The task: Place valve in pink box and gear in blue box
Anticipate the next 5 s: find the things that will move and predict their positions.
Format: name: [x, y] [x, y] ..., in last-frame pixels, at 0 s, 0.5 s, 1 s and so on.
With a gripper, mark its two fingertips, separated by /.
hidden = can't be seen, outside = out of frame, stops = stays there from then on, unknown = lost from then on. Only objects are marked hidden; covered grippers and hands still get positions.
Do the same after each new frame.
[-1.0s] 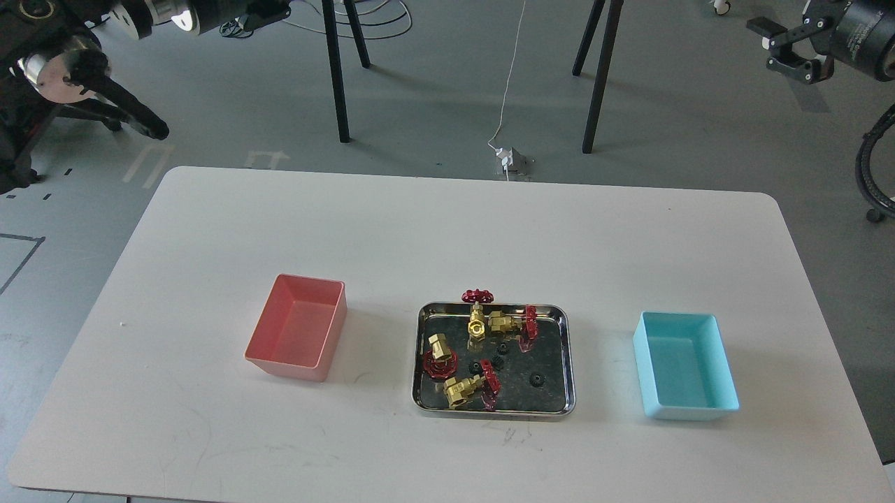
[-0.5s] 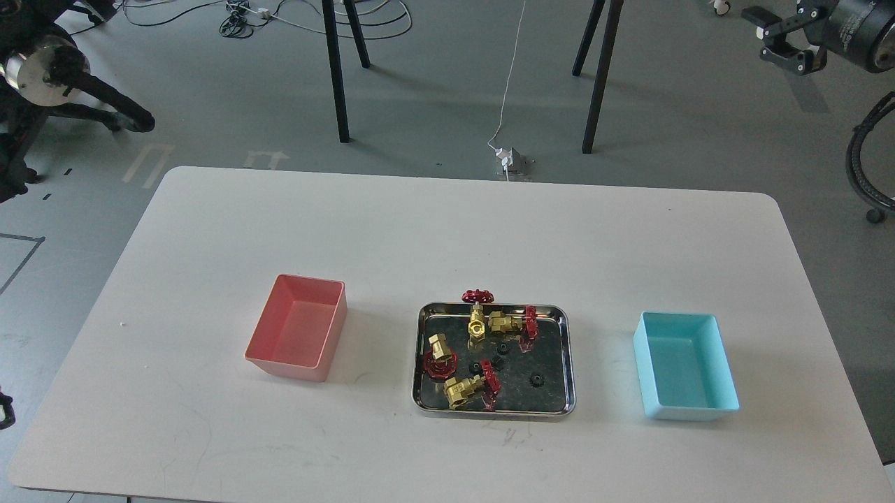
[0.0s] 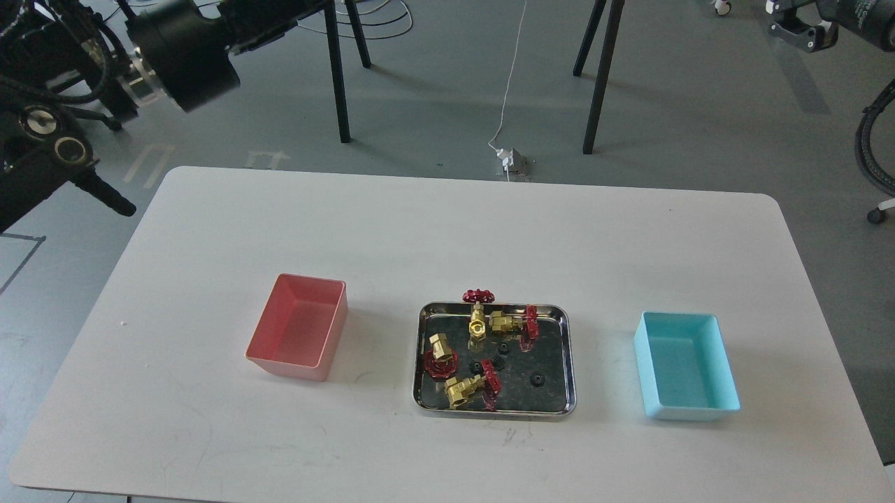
brass valve with red handwheel: [439, 356] [439, 356] [439, 356] [439, 356] [439, 356] [440, 355] [424, 292] [283, 261] [292, 311] [291, 342] [291, 344]
robot's left gripper: outside/[323, 6] [402, 217]/[363, 156] [467, 312]/[428, 273] [467, 364]/[430, 327] [458, 357]/[430, 330] [450, 346]/[446, 341] [425, 278]/[421, 273] [286, 254]/[280, 248] [306, 314]/[268, 281] [274, 217]/[230, 211] outside
robot's right gripper: outside outside outside outside outside outside outside outside outside outside [540, 280]/[584, 272]

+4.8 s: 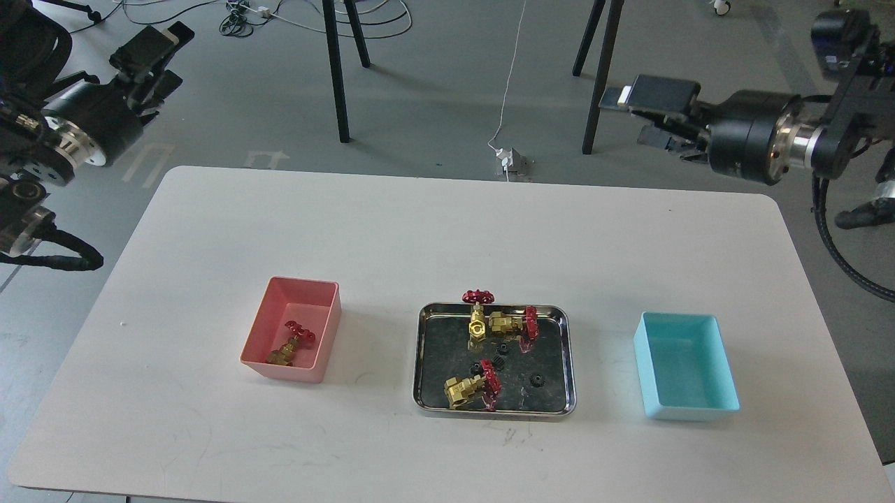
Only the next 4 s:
small black gear: [537, 379] hidden hidden hidden hidden [529, 383] [603, 348] [669, 343] [686, 383]
robot's left gripper: [168, 19]/[163, 69] outside outside outside outside outside outside outside outside
robot's right gripper: [587, 134]/[625, 159] [522, 380]/[559, 346] [519, 394]/[541, 361] [522, 398]/[539, 367] [531, 392]/[541, 374] [536, 384]/[538, 381] [569, 319]/[571, 316] [693, 365]/[706, 358] [643, 310]/[684, 305]

